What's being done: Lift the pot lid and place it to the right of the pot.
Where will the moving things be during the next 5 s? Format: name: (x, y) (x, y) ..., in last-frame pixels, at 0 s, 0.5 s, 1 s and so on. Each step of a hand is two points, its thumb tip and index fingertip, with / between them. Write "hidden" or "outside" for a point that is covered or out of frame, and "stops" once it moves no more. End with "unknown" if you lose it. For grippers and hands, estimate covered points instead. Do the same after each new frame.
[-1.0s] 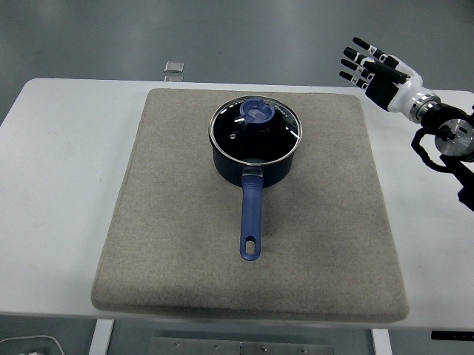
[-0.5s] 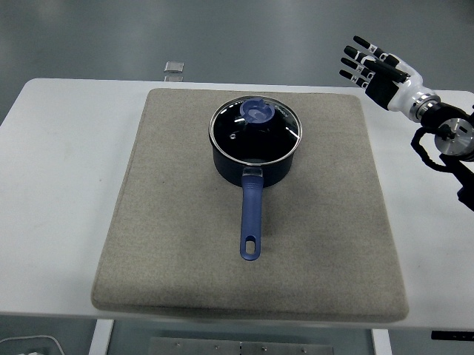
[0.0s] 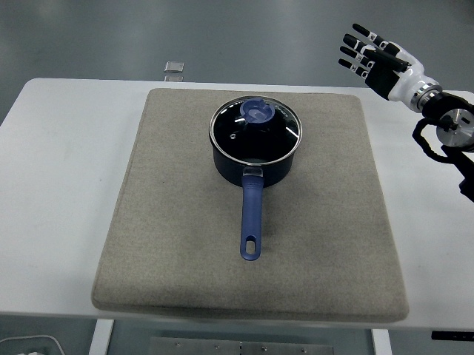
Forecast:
glass pot lid with blue knob: (256, 130) (256, 130) (256, 130) (256, 130) (256, 130) (256, 130) (256, 130) (256, 130) (256, 130) (257, 130) (256, 121)
white and black robot hand: (364, 53)/(353, 26) (348, 42)/(340, 13) (299, 44)/(306, 14) (272, 73)/(267, 31) (273, 102)/(248, 59) (269, 119)/(233, 84) (266, 127)/(229, 94) (264, 130)/(231, 105) (263, 129)/(236, 109) (264, 129)/(241, 106) (266, 118)/(242, 96)

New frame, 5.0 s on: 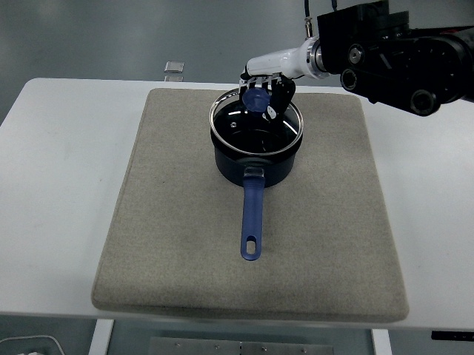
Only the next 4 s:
glass pot lid with blue knob: (256, 121) (279, 105) (327, 104) (351, 122) (349, 132) (343, 138) (341, 143) stops
white and black robot hand: (266, 118)/(242, 96) (288, 102)/(265, 84) (331, 101)/(313, 82) (355, 120)/(339, 102) (353, 131)/(338, 113) (341, 131)/(325, 107) (323, 112)/(309, 75) (319, 64)/(318, 28) (348, 44)/(337, 15)

